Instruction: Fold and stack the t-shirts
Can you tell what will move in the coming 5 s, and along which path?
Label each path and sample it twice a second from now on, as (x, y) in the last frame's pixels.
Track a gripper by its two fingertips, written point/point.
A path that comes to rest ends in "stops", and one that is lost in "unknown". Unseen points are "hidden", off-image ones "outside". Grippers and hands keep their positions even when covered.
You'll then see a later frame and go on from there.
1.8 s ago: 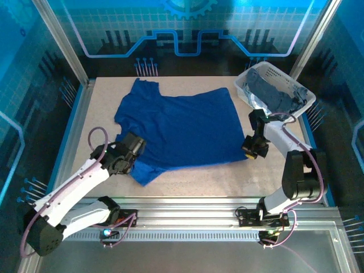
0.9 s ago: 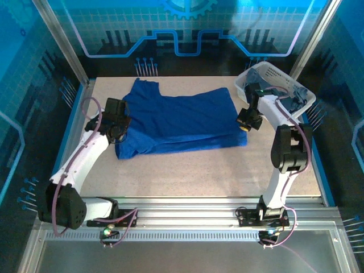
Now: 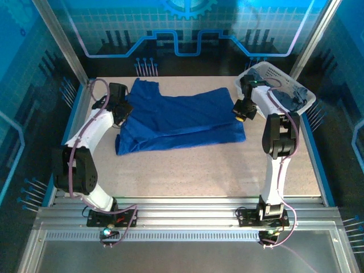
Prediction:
blue t-shirt: (176, 119) (176, 118) (176, 118) (176, 118) (176, 117) (176, 117) (177, 122) (179, 132) (179, 138) stops
robot's left gripper: (124, 114)/(124, 114) (123, 108)/(123, 108) (118, 114)/(125, 106) (112, 154)/(117, 145) (117, 151)/(121, 146) (117, 143)/(117, 143) (111, 147)/(111, 147) (112, 167)/(112, 167) (123, 164)/(127, 156) (142, 161)/(143, 157) (151, 137)/(151, 137)
robot's right gripper: (239, 119)/(239, 120) (239, 117)/(239, 117) (232, 114)/(241, 118) (238, 139)/(247, 144) (239, 139)/(247, 145) (238, 137)/(240, 138) (244, 141)/(244, 141) (249, 160)/(251, 161) (221, 139)/(229, 142) (199, 141)/(206, 143) (201, 139)/(207, 141)

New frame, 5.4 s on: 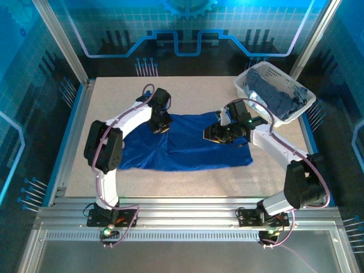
blue t-shirt: (179, 138) (179, 138) (179, 138) (175, 143) stops
robot's left gripper: (165, 130)/(165, 130) (144, 139)/(153, 134) (124, 168)/(126, 164) (114, 180)/(116, 175) (130, 145)/(134, 139) (138, 139)/(143, 134) (136, 108)/(142, 102) (145, 97)/(151, 91) (148, 90)/(153, 84) (147, 95)/(152, 88) (131, 119)/(136, 113)
robot's right gripper: (204, 137)/(210, 139) (209, 138)/(215, 140) (218, 143)/(224, 146) (218, 138)/(224, 141) (219, 133)/(225, 135) (230, 142)/(236, 145) (234, 120)/(242, 123) (236, 114)/(243, 116) (239, 111)/(246, 115) (236, 110)/(244, 113) (234, 106)/(242, 108)

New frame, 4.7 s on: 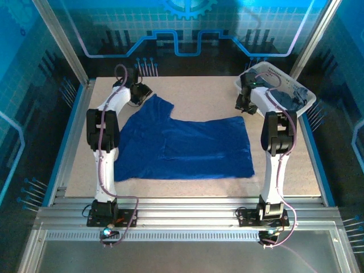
blue t-shirt: (179, 144) (174, 146) (170, 148) (169, 148) (169, 148) (169, 148) (169, 148) (169, 148) (170, 149) (172, 151) (173, 157)
robot's left gripper: (143, 100)/(149, 94) (134, 140)/(139, 133) (125, 165)/(128, 158) (119, 138)/(125, 129) (138, 102)/(145, 96) (137, 96)/(144, 91) (138, 101)/(145, 97) (141, 102)/(143, 101) (137, 102)/(138, 102) (124, 110)/(124, 110) (111, 132)/(112, 132)
robot's right gripper: (240, 109)/(248, 112) (223, 103)/(232, 105) (219, 112)/(228, 115) (220, 118)/(228, 120) (227, 119)/(234, 121) (229, 119)/(229, 119) (229, 119)/(229, 119) (229, 119)/(229, 119) (228, 119)/(229, 119) (231, 116)/(232, 116) (235, 129)/(236, 129)

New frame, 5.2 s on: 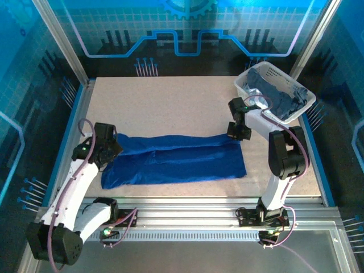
robot's left gripper: (112, 151)/(112, 151) (110, 159)/(110, 158) (110, 170)/(110, 170) (112, 174)/(112, 173) (108, 157)/(115, 150) (111, 145)/(118, 139) (113, 143)/(114, 142) (106, 147)/(106, 147) (101, 156)/(101, 156) (104, 161)/(104, 161) (104, 159)/(108, 156)
robot's right gripper: (236, 138)/(237, 138) (239, 137)/(239, 137) (239, 148)/(240, 148) (239, 147)/(240, 147) (236, 140)/(241, 142) (229, 138)/(232, 139) (228, 137)/(232, 139) (228, 137)/(233, 138) (229, 137)/(233, 138) (231, 133)/(236, 136) (240, 143)/(246, 147)

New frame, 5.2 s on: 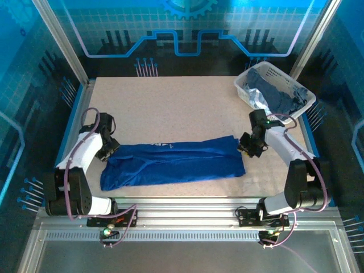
blue t-shirt: (173, 163) (173, 163) (173, 162) (173, 162) (173, 162) (173, 162) (173, 162) (173, 161) (171, 151) (168, 144) (169, 148)
robot's left gripper: (105, 157)/(111, 152) (111, 158)/(115, 154) (114, 162)/(119, 157) (110, 171)/(118, 163) (114, 181)/(119, 173) (113, 187)/(115, 176) (118, 181)/(118, 181) (114, 151)/(114, 151) (118, 89)/(118, 89) (117, 87)/(117, 86) (111, 104)/(111, 104)
robot's right gripper: (240, 150)/(244, 153) (236, 157)/(239, 160) (236, 147)/(241, 151) (237, 150)/(242, 154) (238, 151)/(239, 151) (238, 151)/(238, 151) (237, 151)/(238, 151) (236, 137)/(236, 138) (229, 108)/(229, 108) (225, 110)/(225, 110) (229, 113)/(229, 113)

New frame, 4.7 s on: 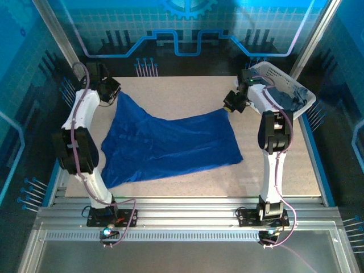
blue t-shirt: (168, 144) (170, 151) (171, 155) stops
robot's left gripper: (118, 91)/(118, 91) (109, 123)/(109, 123) (111, 159)/(111, 159) (103, 151)/(103, 150) (110, 176)/(111, 176) (110, 165)/(114, 156) (110, 150)/(114, 144) (108, 151)/(111, 146) (107, 152)/(109, 149) (100, 152)/(102, 148) (102, 144)/(102, 141)
robot's right gripper: (226, 109)/(226, 109) (232, 122)/(233, 123) (235, 139)/(235, 139) (236, 132)/(236, 132) (235, 145)/(236, 145) (225, 131)/(229, 133) (217, 127)/(221, 128) (227, 120)/(231, 122) (226, 122)/(226, 122) stops

